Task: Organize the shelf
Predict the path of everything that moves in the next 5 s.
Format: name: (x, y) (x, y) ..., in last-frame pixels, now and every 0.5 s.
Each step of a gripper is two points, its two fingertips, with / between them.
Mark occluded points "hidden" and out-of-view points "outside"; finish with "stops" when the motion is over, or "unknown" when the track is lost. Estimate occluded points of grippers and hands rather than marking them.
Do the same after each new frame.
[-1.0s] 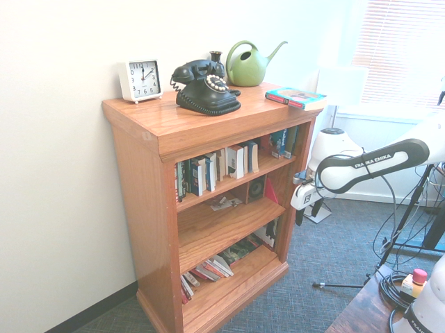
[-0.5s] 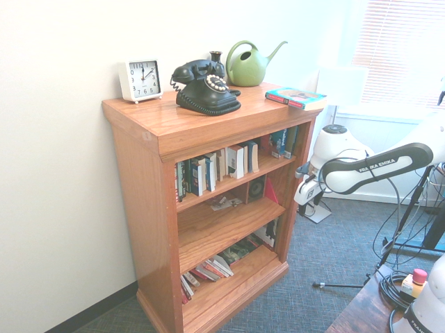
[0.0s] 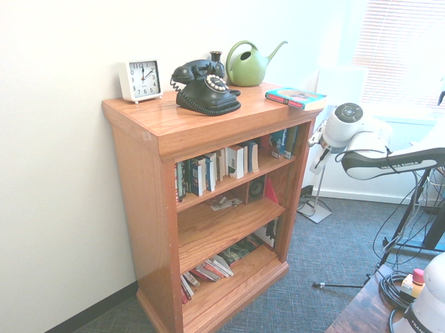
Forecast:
teal and red paperback book: (296, 99) (296, 99) (296, 99) (296, 99) (296, 99) (296, 99) (296, 98) (300, 94) (317, 93) (344, 111) (341, 140)
robot gripper: (314, 171)/(327, 152) (314, 149)/(322, 125) (313, 138)/(319, 110) (307, 129)/(313, 102) (300, 121)/(305, 96) (299, 114)/(303, 100) (301, 110)/(303, 102) (304, 107)/(306, 99) (321, 104)/(325, 97) (350, 119)/(355, 114) (348, 147)/(353, 142)

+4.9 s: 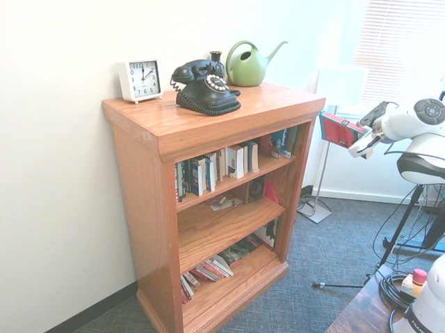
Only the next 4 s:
teal and red paperback book: (346, 135) (321, 163) (304, 163) (288, 161) (275, 160) (267, 158) (260, 155) stops
robot gripper: (353, 142)/(357, 137) (329, 169)/(334, 165) (312, 168)/(316, 164) (294, 165)/(298, 162) (281, 163)/(285, 160) (271, 160)/(276, 157) (262, 157)/(268, 154) (258, 157)/(268, 153) (258, 159)/(273, 153)

